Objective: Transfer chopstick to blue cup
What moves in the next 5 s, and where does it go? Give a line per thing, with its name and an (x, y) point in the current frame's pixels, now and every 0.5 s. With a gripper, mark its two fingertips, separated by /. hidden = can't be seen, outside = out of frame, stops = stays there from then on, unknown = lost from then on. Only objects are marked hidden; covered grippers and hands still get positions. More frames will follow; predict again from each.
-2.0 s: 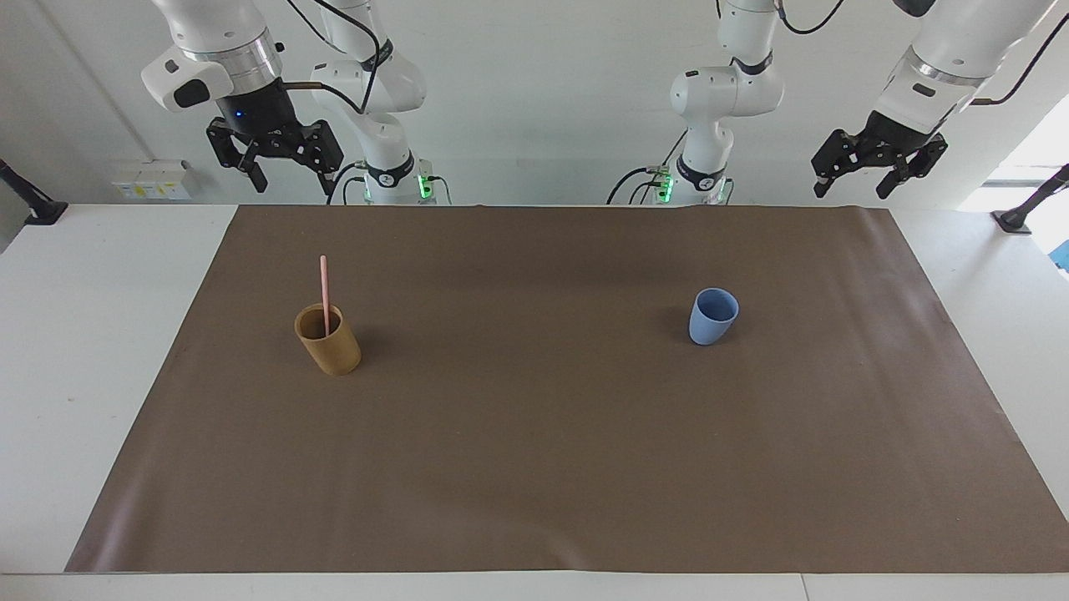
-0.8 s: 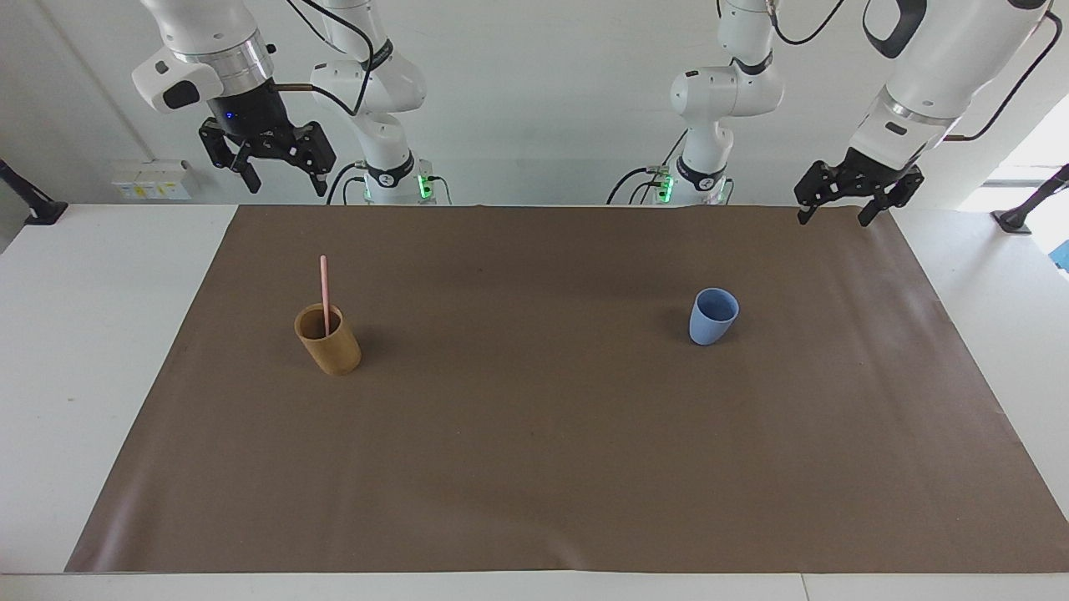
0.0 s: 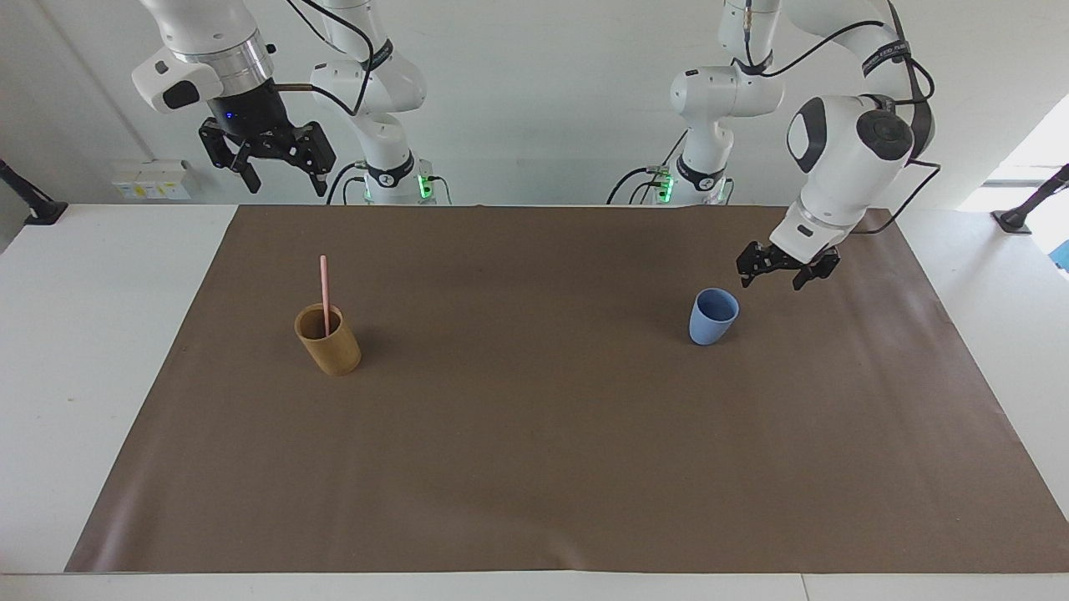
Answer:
blue cup: (713, 316) (713, 316) (713, 316) (713, 316) (719, 309) (705, 295) (617, 307) (560, 314) (548, 315) stops
robot's left gripper: (748, 285)/(796, 287) (716, 309)/(760, 307) (717, 312)/(761, 310) (719, 320)/(751, 318) (737, 317)/(739, 316) (732, 283)/(734, 282) (614, 297)/(617, 296) (574, 313)/(576, 313) (565, 315)/(567, 315) (560, 316)/(570, 314) (557, 311)/(600, 303)
robot's right gripper: (258, 188)/(320, 191) (258, 188)/(320, 191) (258, 188)/(320, 191) (258, 188)/(320, 191) (258, 188)/(320, 191) (258, 188)/(320, 191) (258, 188)/(320, 191) (258, 188)/(320, 191) (258, 188)/(320, 191) (263, 194)/(323, 198) (266, 227)/(321, 233)

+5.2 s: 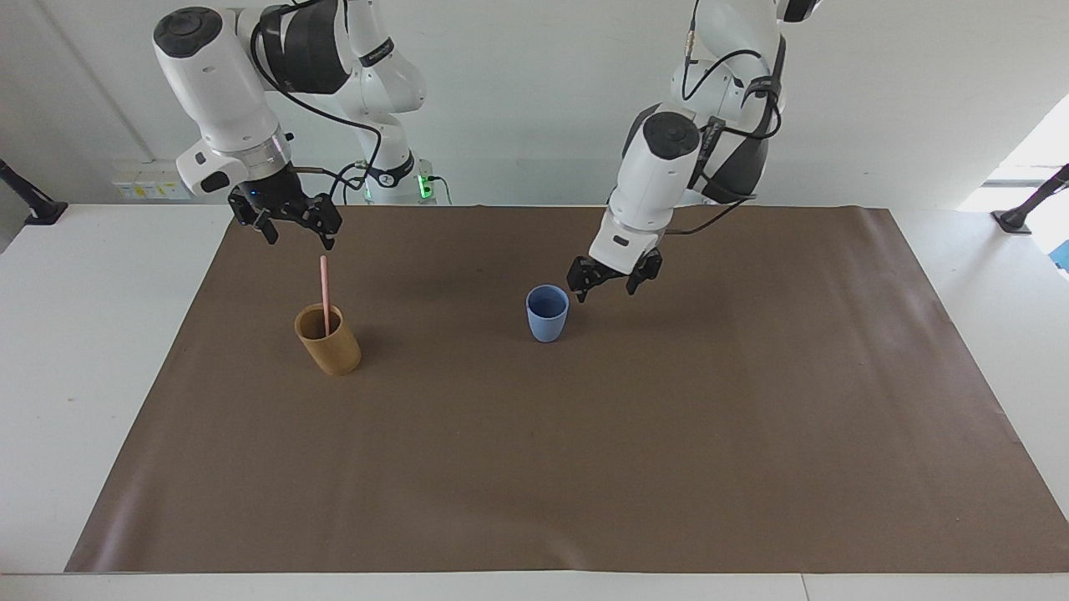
pink chopstick: (326, 309) (326, 309) (326, 309) (326, 308) (325, 297) (329, 258) (398, 242) (511, 248) (552, 254) (555, 260) (552, 272)
robot's left gripper: (584, 299)/(630, 292) (702, 265)/(751, 262) (780, 259)/(830, 258) (821, 227)/(876, 225) (830, 209)/(887, 208) (825, 206)/(883, 205) (821, 189)/(878, 189) (822, 179)/(879, 180) stops
robot's right gripper: (277, 242)/(329, 247) (299, 262)/(342, 263) (309, 266)/(340, 264) (320, 271)/(324, 271) (313, 255)/(318, 254) (308, 201)/(313, 201) (392, 186)/(396, 186) (509, 196)/(512, 198) (551, 209)/(554, 211) (551, 219)/(554, 221) (549, 217)/(554, 222)

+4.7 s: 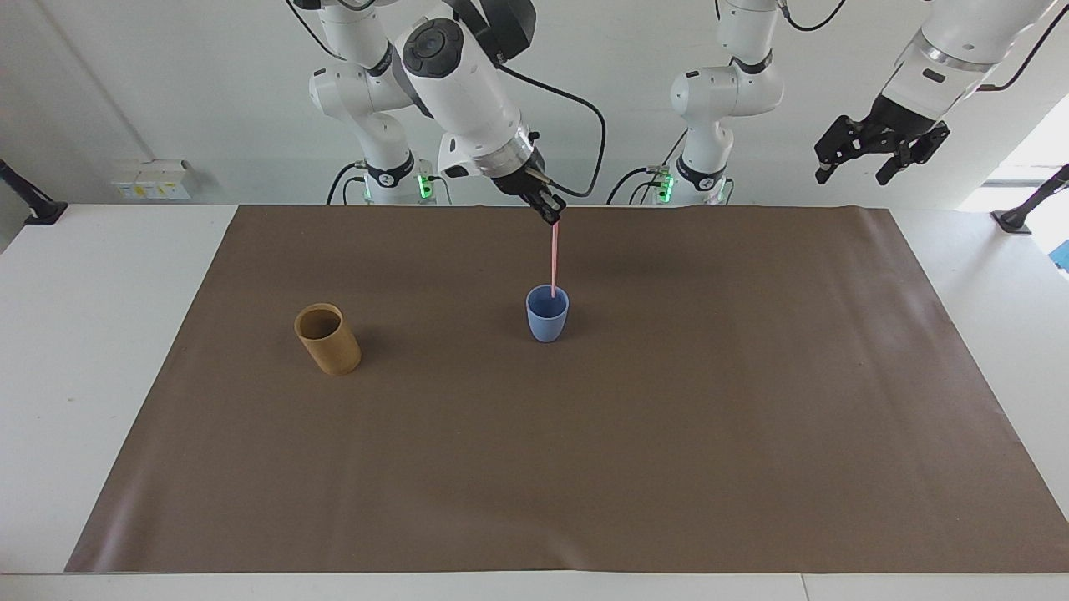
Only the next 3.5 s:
pink chopstick: (555, 260) (552, 279) stops
robot's right gripper: (550, 218)/(554, 221) (548, 217)/(555, 222) (515, 216)/(532, 225) (399, 205)/(450, 218) (327, 200)/(388, 205) (278, 188)/(340, 191) stops

